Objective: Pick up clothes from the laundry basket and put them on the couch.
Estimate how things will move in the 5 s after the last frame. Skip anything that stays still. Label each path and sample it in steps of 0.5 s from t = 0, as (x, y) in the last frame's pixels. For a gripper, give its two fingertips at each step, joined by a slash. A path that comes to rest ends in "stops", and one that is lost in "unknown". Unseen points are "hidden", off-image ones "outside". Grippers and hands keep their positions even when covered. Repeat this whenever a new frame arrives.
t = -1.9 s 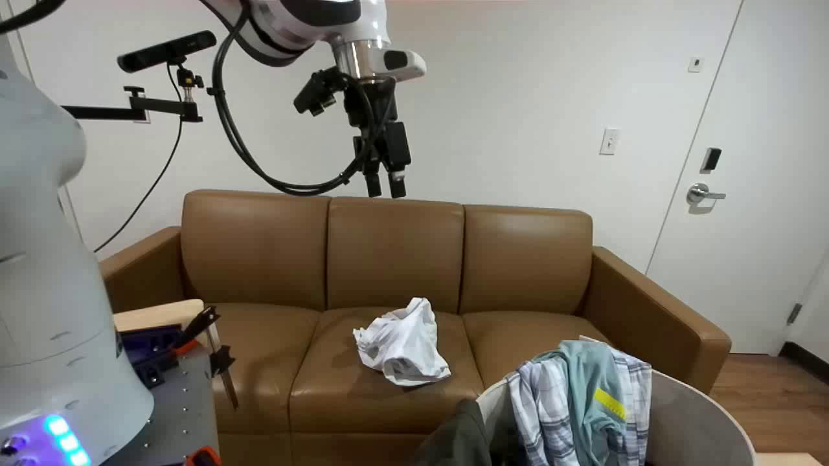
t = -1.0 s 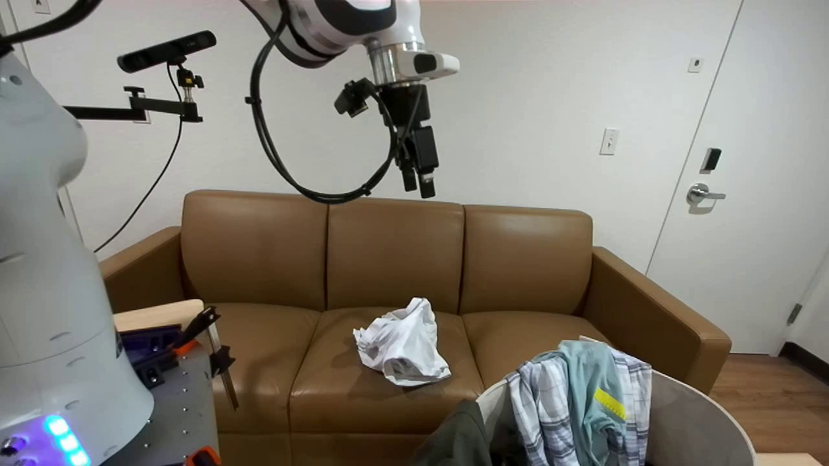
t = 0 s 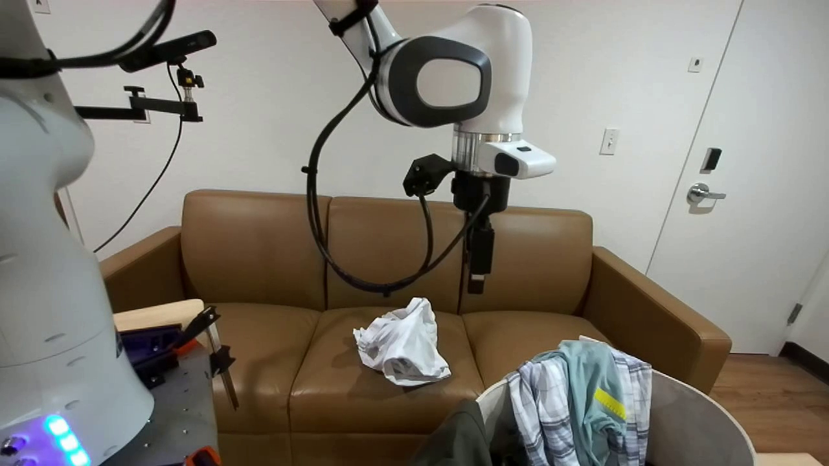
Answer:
teal garment with yellow stripe: (589, 401) (589, 401) (589, 401) (589, 402) (590, 403) (590, 403) (592, 404) (592, 390) (587, 361) (585, 334) (575, 307)
plaid shirt: (578, 410) (578, 410) (578, 410) (578, 411) (578, 411) (579, 411) (580, 412) (581, 406) (579, 394) (580, 386) (580, 377)
gripper: (474, 292)/(471, 265) (544, 326)/(534, 294) (559, 335)/(545, 304) (585, 333)/(563, 307) (604, 365)/(583, 339) (603, 364)/(592, 351) (602, 363)/(600, 360) (607, 341)/(605, 338) (610, 286)/(607, 284) (606, 278)/(603, 276) (581, 204)/(579, 203)

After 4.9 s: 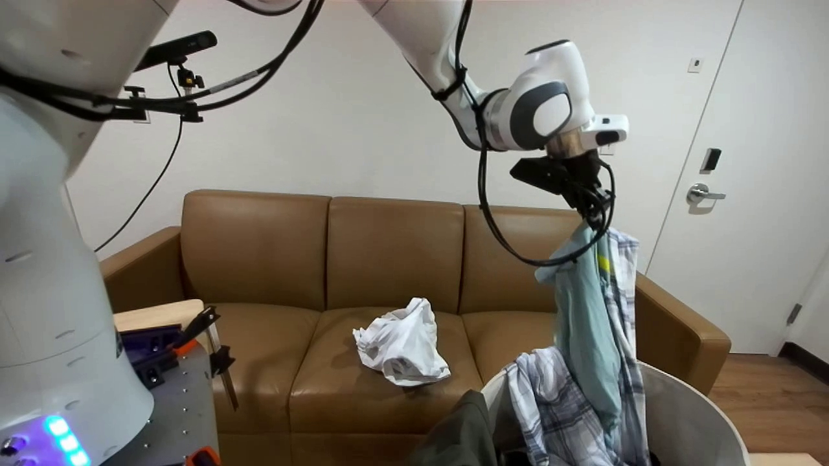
teal garment with yellow stripe: (584, 317) (549, 280) (513, 242) (479, 214) (463, 216) (436, 249) (426, 276) (429, 300) (433, 322) stops
plaid shirt: (582, 381) (574, 366) (566, 352) (559, 341) (550, 342) (546, 349) (545, 356) (544, 364) (544, 372) stops
gripper: (596, 229)/(593, 228) (553, 164)/(550, 164) (533, 152)/(530, 152) (472, 110)/(470, 110) (464, 121)/(462, 121) (420, 163)/(417, 163) (421, 175)/(419, 175) (416, 232)/(414, 232) (417, 273)/(415, 273) (416, 286)/(408, 285) (417, 231)/(396, 229)

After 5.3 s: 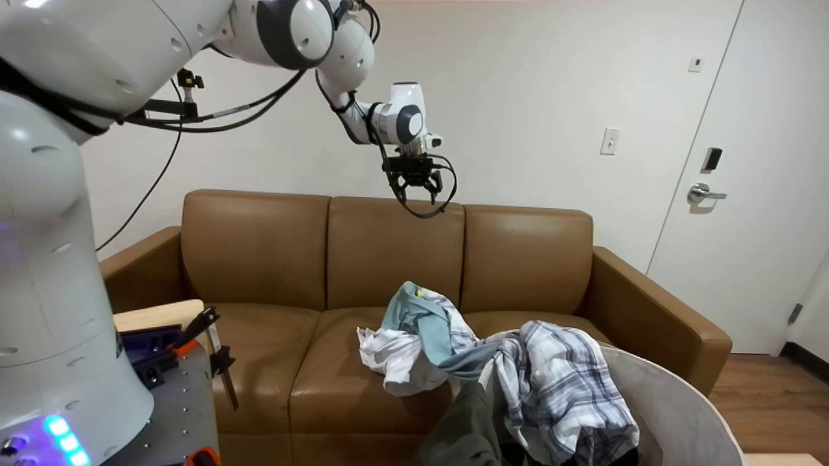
teal garment with yellow stripe: (433, 328) (433, 328) (433, 328) (433, 328) (433, 328) (433, 328) (433, 328) (433, 328) (433, 328) (432, 335) (429, 350)
plaid shirt: (547, 377) (547, 377) (547, 377) (547, 377) (547, 377) (547, 378) (548, 380) (550, 382) (554, 381) (553, 353) (545, 300)
gripper: (433, 203)/(407, 202) (475, 202)/(448, 197) (488, 235)/(461, 225) (522, 218)/(500, 199) (570, 279)/(558, 247) (564, 343)/(562, 307) (553, 350)/(551, 315) (559, 369)/(558, 344) (560, 353)/(560, 344) (577, 318)/(576, 313) (557, 238)/(555, 234)

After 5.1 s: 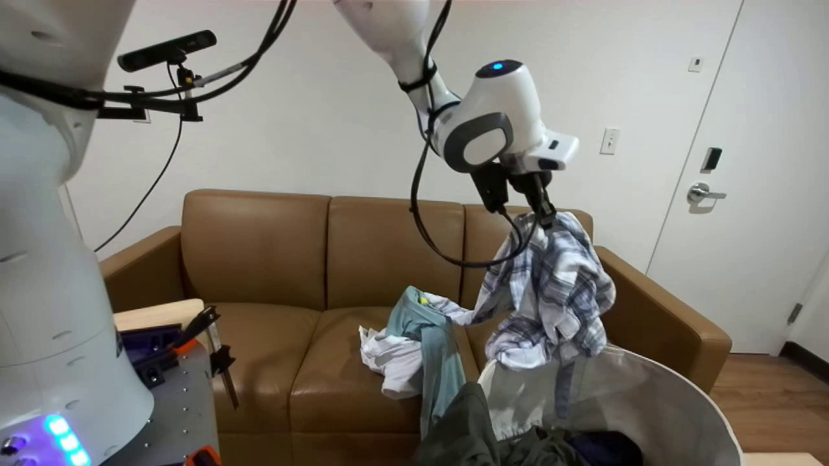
teal garment with yellow stripe: (429, 352) (430, 355) (429, 354) (429, 354) (430, 354) (430, 357) (430, 361) (431, 365) (432, 370) (432, 377) (430, 389)
plaid shirt: (544, 293) (458, 272) (503, 274) (490, 255) (467, 233) (442, 234) (415, 260) (405, 286) (406, 311) (407, 336) (406, 357)
white garment: (400, 360) (400, 360) (400, 360) (400, 360) (400, 360) (400, 360) (400, 360) (401, 361) (401, 363) (401, 369) (397, 388)
gripper: (546, 228)/(544, 225) (463, 203)/(461, 201) (513, 204)/(510, 202) (488, 141)/(485, 140) (468, 136)/(464, 136) (431, 169)/(427, 168) (407, 208)/(404, 206) (403, 235)/(400, 233) (402, 277)/(400, 274) (417, 279)/(414, 277) (417, 310)/(414, 308)

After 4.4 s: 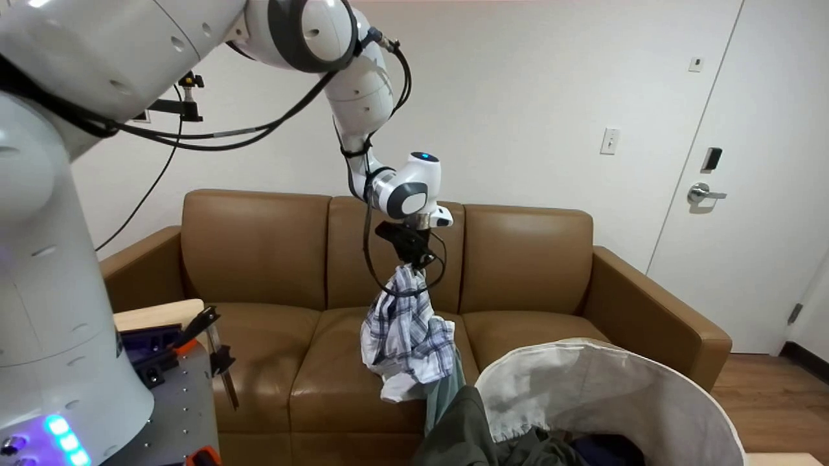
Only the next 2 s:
teal garment with yellow stripe: (433, 374) (430, 386) (427, 399) hidden hidden
plaid shirt: (407, 331) (406, 353) (405, 374) hidden hidden
white garment: (402, 365) (398, 384) (394, 404) hidden hidden
gripper: (413, 276)/(409, 275) (419, 302)/(416, 301) (416, 323)/(410, 320) (422, 312)/(404, 304) (430, 280)/(406, 268)

